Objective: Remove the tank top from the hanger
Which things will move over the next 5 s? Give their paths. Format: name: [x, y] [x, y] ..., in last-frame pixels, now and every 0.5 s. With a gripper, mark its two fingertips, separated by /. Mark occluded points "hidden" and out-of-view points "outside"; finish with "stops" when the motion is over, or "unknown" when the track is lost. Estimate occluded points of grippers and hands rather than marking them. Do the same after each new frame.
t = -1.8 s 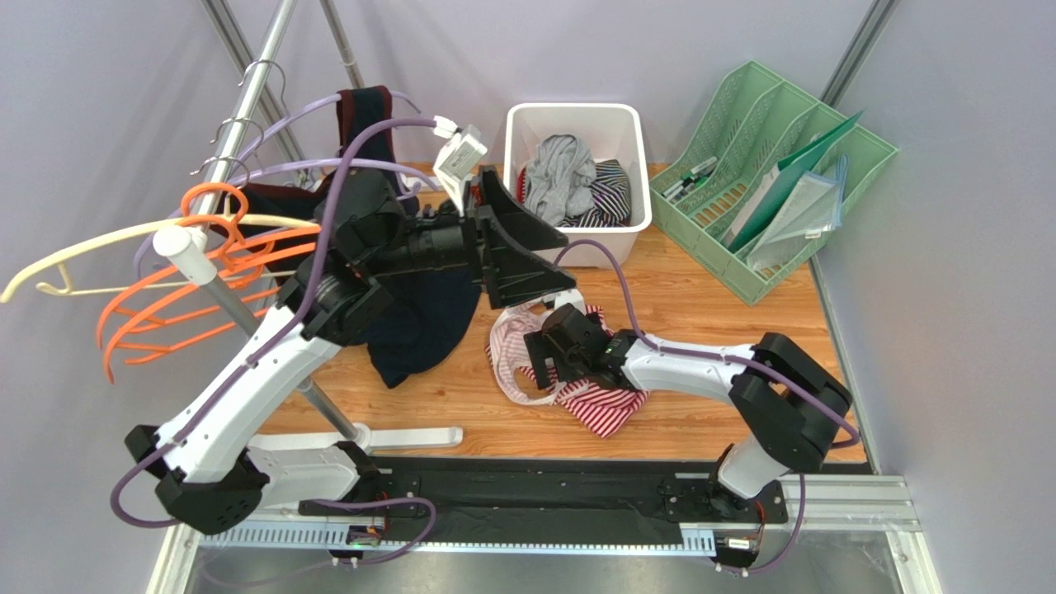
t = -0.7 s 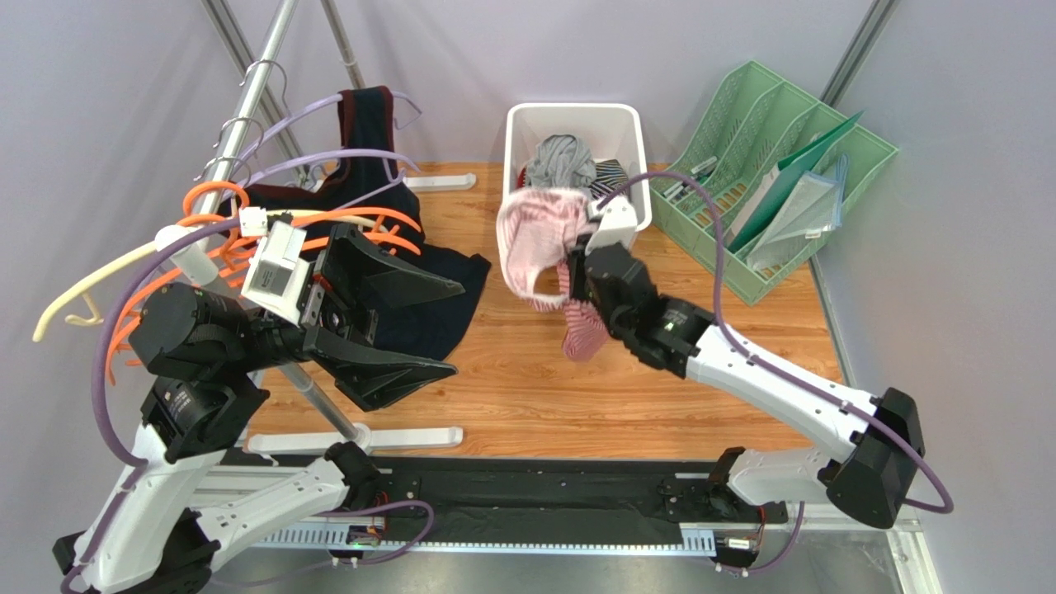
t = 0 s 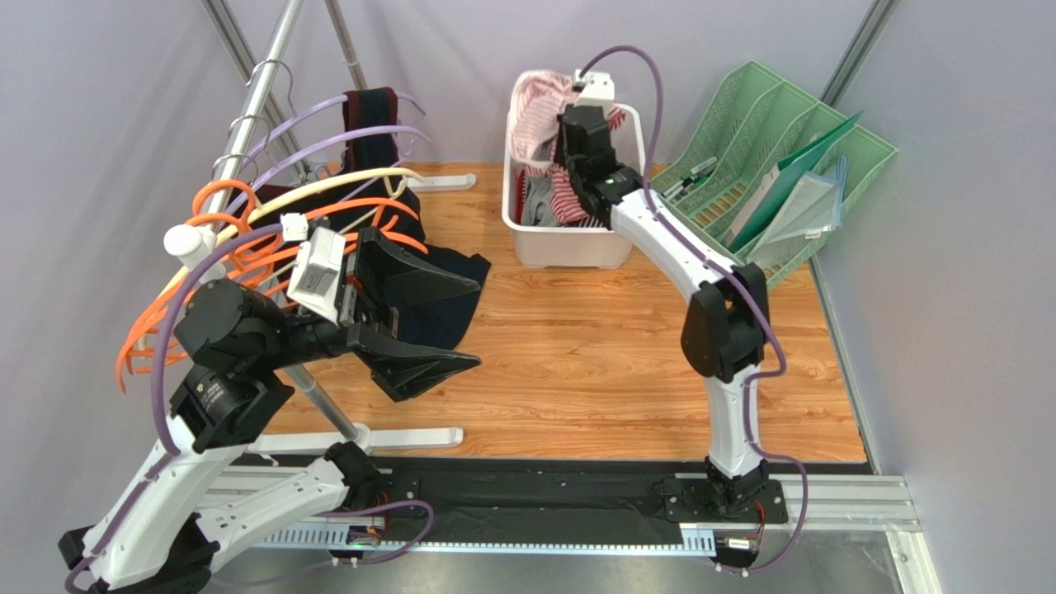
red and white striped tank top: [558, 145] [566, 163] [570, 170] stops
cream hanger: [280, 219] [278, 219] [271, 227] [263, 231] [262, 231] [267, 232] [274, 234] [271, 233] [259, 233] [270, 232] [274, 228]
robot's left gripper: [480, 287]/[482, 352] [490, 282]/[494, 343] [483, 265]/[498, 301] [498, 217]/[527, 228] [514, 103]/[559, 82] [411, 61]/[467, 29] [357, 68]/[401, 27] [337, 92]/[373, 48] [311, 92]/[340, 44] [315, 101]/[345, 53] [390, 98]/[436, 73]
robot's right gripper: [573, 133]/[574, 133] [571, 174]/[592, 178] [582, 150]/[630, 157] [562, 277]/[610, 271] [590, 319]/[638, 312] [601, 333]/[649, 326] [595, 347]/[642, 339] [590, 350]/[637, 342] [583, 353]/[629, 345] [575, 356]/[620, 347] [573, 358]/[617, 350]

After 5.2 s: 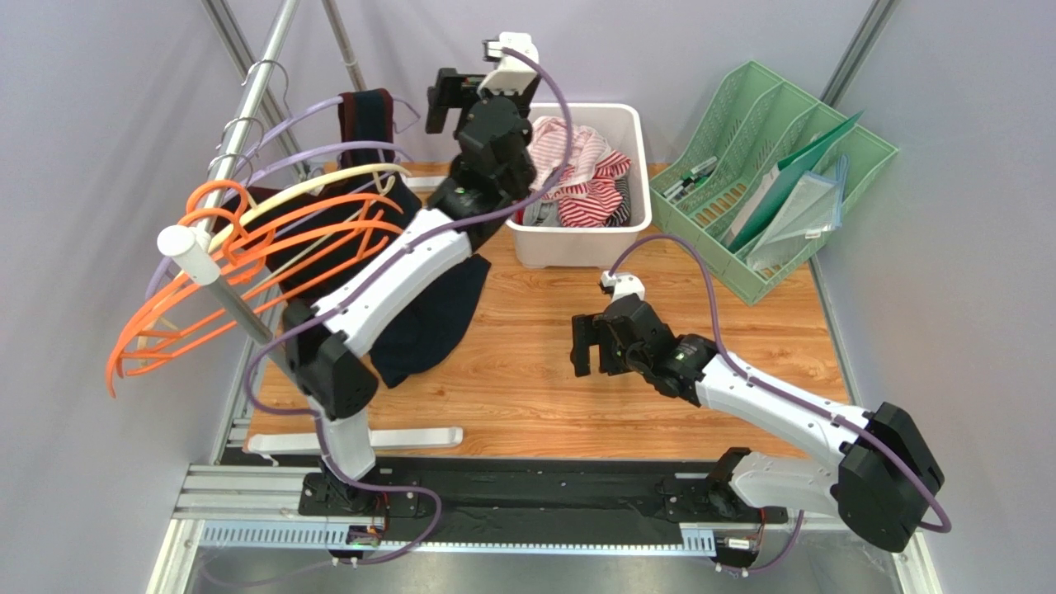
navy tank top with maroon trim: [380, 264] [380, 264] [380, 264] [380, 264] [380, 264] [379, 264] [373, 259] [373, 259] [372, 255] [366, 244] [363, 238]
lavender hanger with metal hook: [289, 135] [289, 135] [289, 135] [289, 135] [288, 135] [284, 128] [284, 119] [284, 118] [284, 115] [289, 107] [297, 101]
cream hanger: [272, 226] [264, 231] [257, 231] [254, 233] [250, 236] [246, 235] [261, 230] [261, 236] [259, 236] [222, 240] [209, 255]
robot's left gripper: [428, 87]/[482, 87] [397, 109]/[453, 90] [365, 149]/[408, 116] [312, 138]/[351, 99] [304, 124]/[340, 88] [299, 111]/[325, 83] [306, 95]/[314, 87] [299, 109]/[319, 89] [287, 104]/[320, 73] [297, 90]/[321, 66] [304, 78]/[318, 64]

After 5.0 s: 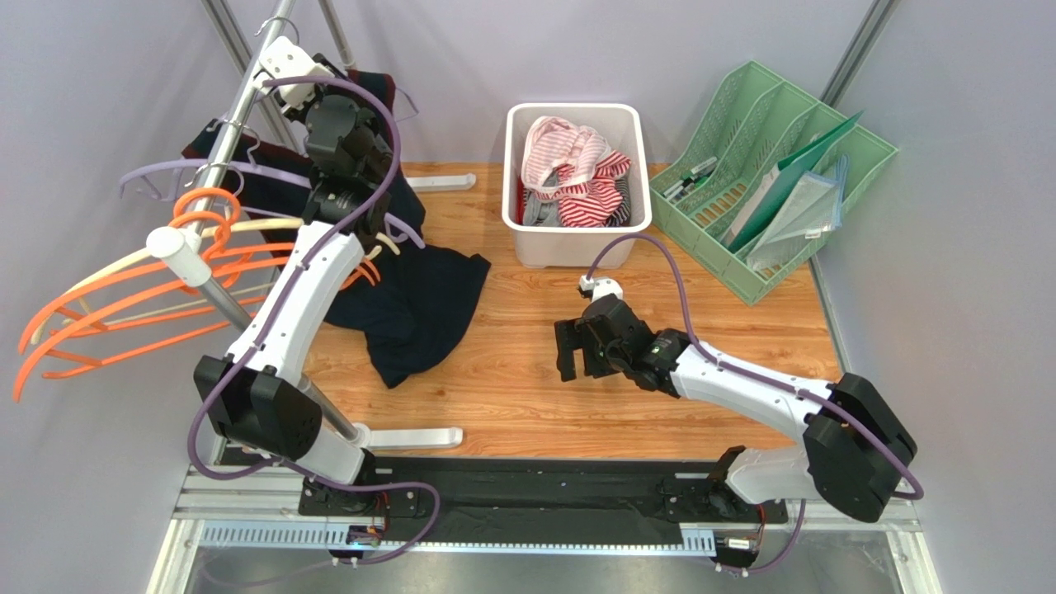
cream hanger: [208, 256] [237, 243] [251, 237] [267, 226] [264, 228] [261, 228] [259, 231] [249, 234] [247, 233] stops
robot's left gripper: [304, 78]/[318, 64] [306, 70]/[318, 58] [359, 82]/[384, 77] [366, 51]/[400, 66] [378, 120]/[413, 133] [369, 106]/[408, 93] [369, 70]/[402, 41] [337, 72]/[361, 38] [306, 79]/[323, 46] [307, 70]/[320, 43] [305, 60]/[309, 49]
robot's right gripper: [559, 365]/[602, 355] [558, 366]/[601, 355] [555, 366]/[598, 356] [548, 368]/[588, 356] [522, 323]/[562, 310] [517, 311]/[558, 298] [526, 319]/[568, 307] [526, 324]/[570, 312] [525, 327]/[568, 315] stops

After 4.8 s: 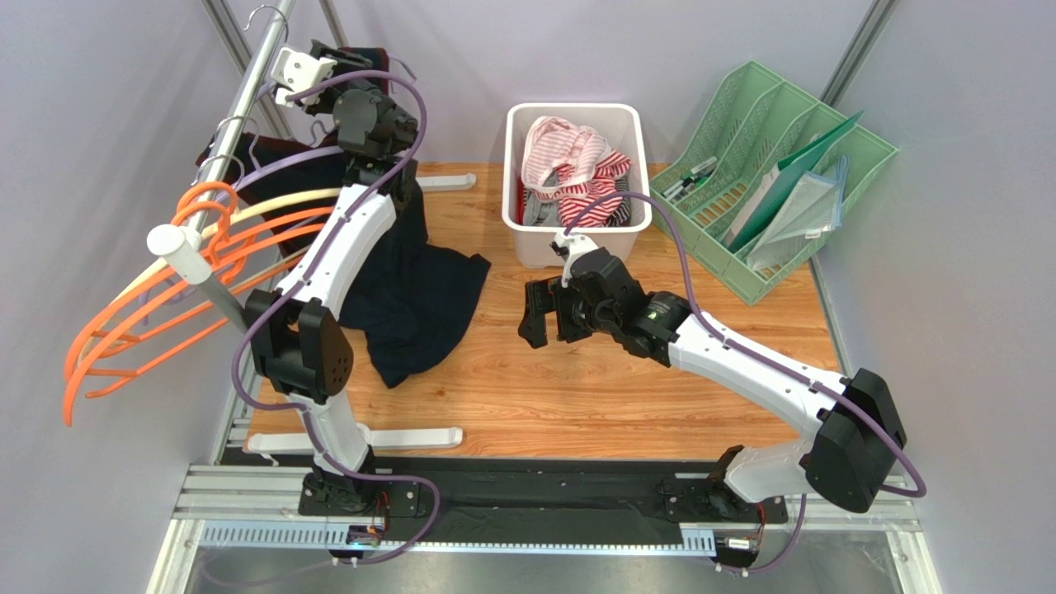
navy tank top with maroon trim: [366, 238] [360, 233] [366, 226] [389, 228] [429, 253] [461, 281] [477, 303] [500, 315] [512, 314] stops
lavender hanger with metal hook: [294, 89] [296, 87] [318, 79] [370, 87] [443, 122] [505, 159] [520, 185] [536, 195] [533, 177] [540, 170] [571, 183]
cream hanger: [241, 234] [237, 237] [231, 241] [232, 247] [252, 238] [249, 241] [268, 239] [262, 245] [269, 249] [274, 252] [280, 255]
robot's left gripper: [299, 59]/[308, 40] [314, 54]/[314, 54] [353, 46]/[353, 46] [413, 73]/[413, 73] [495, 123]/[495, 123] [559, 176]/[559, 176] [562, 190]/[562, 190] [581, 198]/[581, 198] [572, 170]/[572, 170] [568, 160]/[568, 160] [596, 161]/[596, 161]
robot's right gripper: [520, 332]/[563, 319] [520, 331]/[562, 318] [520, 331]/[562, 319] [531, 322]/[573, 310] [578, 321]/[624, 304] [589, 332]/[628, 305] [605, 351]/[641, 321] [603, 327]/[632, 305] [633, 321]/[633, 321] [643, 356]/[643, 356] [597, 374]/[597, 374]

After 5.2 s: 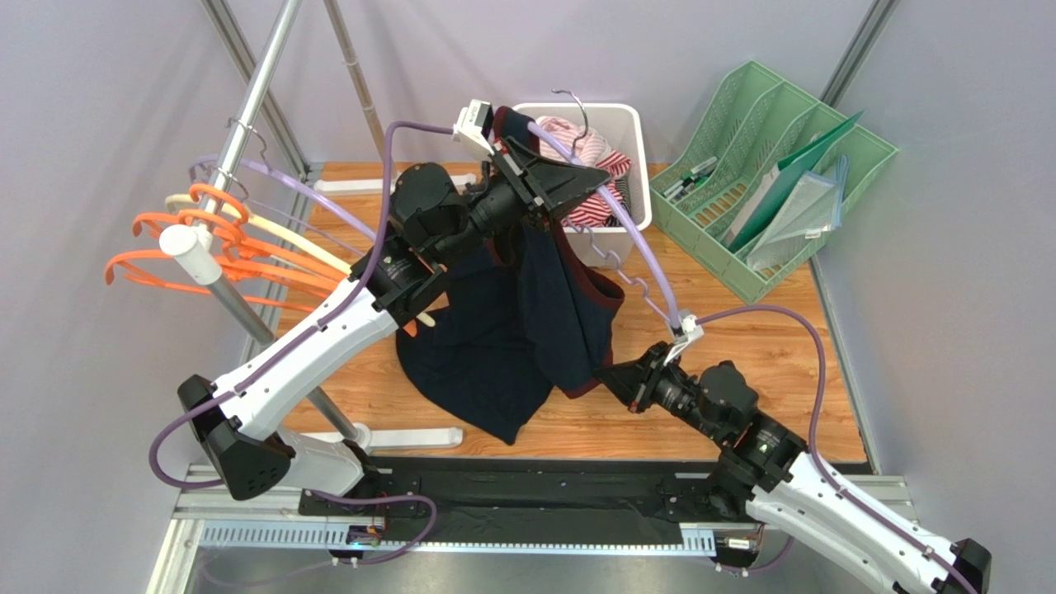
navy tank top with maroon trim: [508, 314] [501, 328] [500, 336] [501, 344] [500, 350] [499, 349] [505, 331] [514, 315] [507, 347] [499, 362] [498, 361]
lavender hanger with metal hook: [586, 190] [548, 298] [548, 325] [540, 338] [527, 350] [521, 358] [520, 358] [509, 355] [502, 317] [505, 298] [500, 297]
robot's left gripper: [605, 172]/[605, 172] [566, 288]/[566, 288] [564, 333]/[564, 333] [560, 349]/[560, 349] [540, 371]/[540, 371] [535, 377]/[535, 377] [535, 380]/[535, 380] [523, 389]/[523, 389] [516, 365]/[516, 365] [524, 348]/[524, 348] [519, 352]/[519, 352]
robot's right gripper: [595, 372]/[595, 372] [595, 301]/[595, 301] [576, 299]/[593, 302] [589, 326]/[613, 305] [541, 316]/[547, 271] [521, 286]/[523, 271] [531, 207]/[531, 207] [554, 168]/[554, 168] [546, 274]/[546, 274] [494, 359]/[527, 345] [508, 351]/[547, 331]

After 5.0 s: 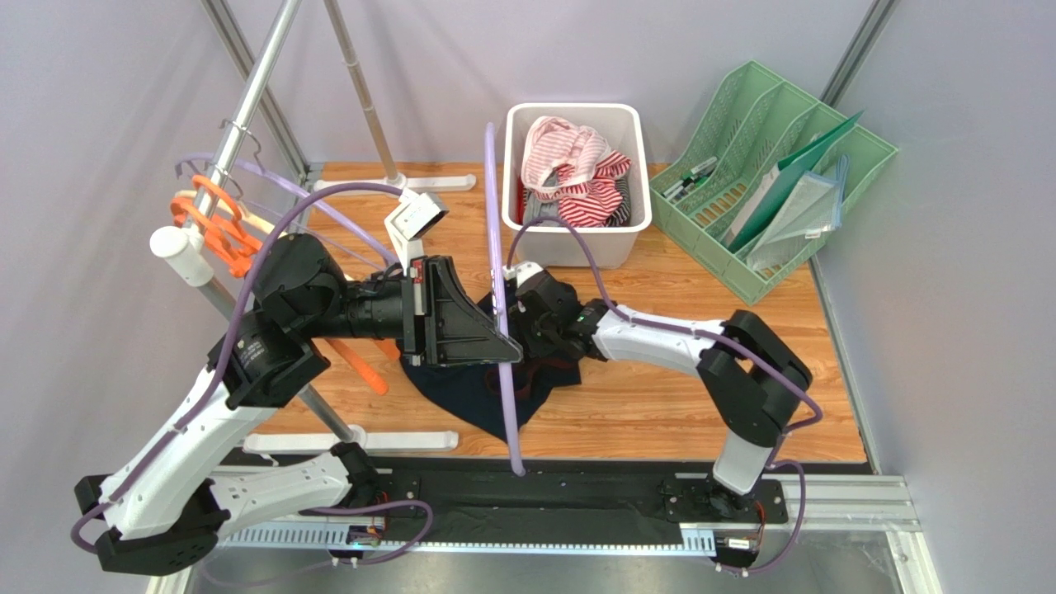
navy tank top with maroon trim: [498, 361] [487, 363] [525, 355] [591, 280] [609, 151] [575, 125] [559, 171] stops
lavender hanger with metal hook: [500, 297] [497, 297] [497, 297] [497, 297] [502, 297] [510, 297] [515, 296] [524, 287] [533, 246] [510, 197] [518, 205]
robot's left gripper: [519, 352]/[519, 352] [517, 352]/[517, 352] [517, 352]/[517, 352] [519, 350]/[519, 350] [520, 351]/[520, 351] [529, 348]/[529, 348] [535, 345]/[535, 345] [545, 335]/[545, 335] [567, 270]/[567, 270] [542, 195]/[542, 195] [548, 192]/[548, 192]
robot's right gripper: [506, 354]/[545, 333] [495, 376]/[529, 356] [564, 373]/[565, 373] [632, 254]/[633, 254] [640, 80]/[641, 80] [581, 91]/[582, 90] [547, 183]/[555, 183] [548, 187]/[589, 188] [576, 219]/[625, 214] [604, 330]/[643, 303] [588, 338]/[607, 310]

